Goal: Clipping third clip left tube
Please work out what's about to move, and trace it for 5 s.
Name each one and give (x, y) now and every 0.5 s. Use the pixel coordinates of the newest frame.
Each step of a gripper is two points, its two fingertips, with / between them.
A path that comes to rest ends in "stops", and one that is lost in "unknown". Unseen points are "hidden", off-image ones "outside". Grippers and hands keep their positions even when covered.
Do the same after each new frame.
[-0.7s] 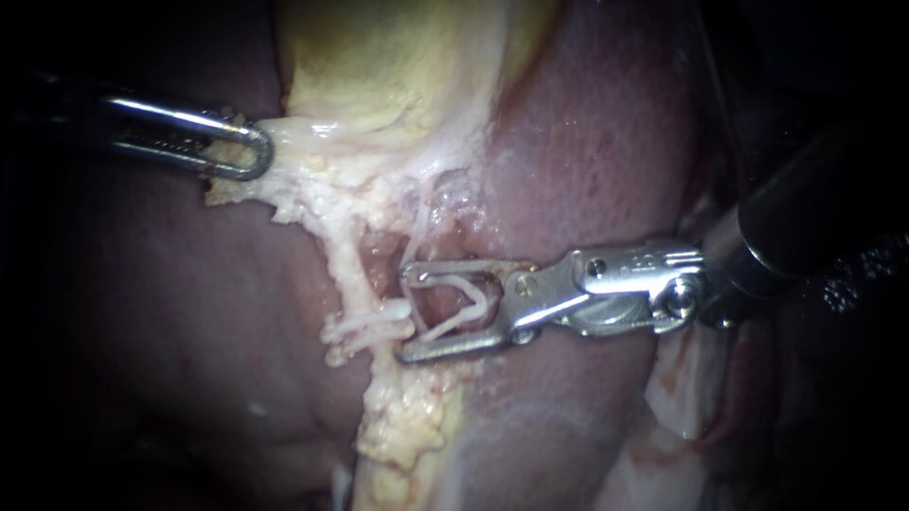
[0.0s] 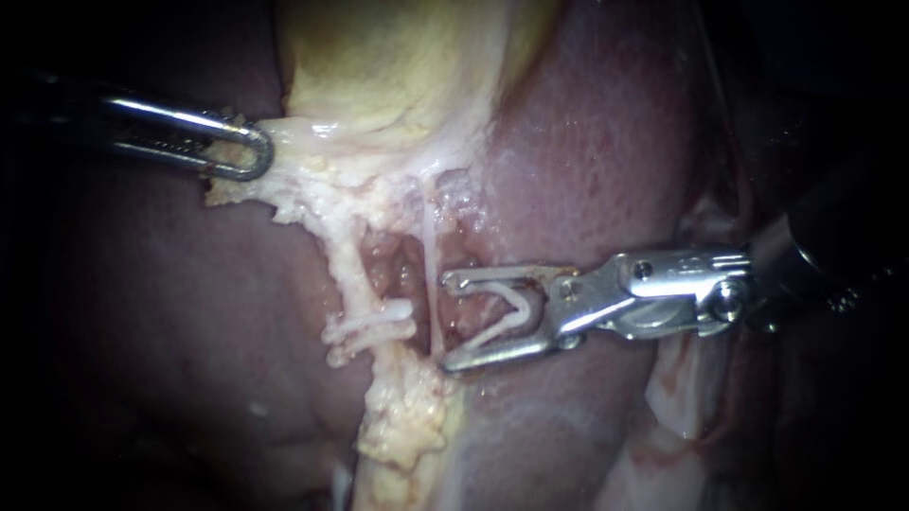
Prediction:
white surgical clip: (493, 312) (478, 309) (463, 306) (453, 300) (427, 297) (387, 296) (358, 292) (343, 286) stops
right gripper: (442, 280)/(443, 365) (426, 277)/(430, 361) (411, 275)/(416, 356) (401, 270)/(408, 351) (379, 268)/(383, 350) (339, 265)/(339, 349) (308, 260)/(306, 340) (289, 254)/(286, 332) (290, 257)/(283, 322) (288, 272)/(285, 308) (287, 277)/(288, 294)

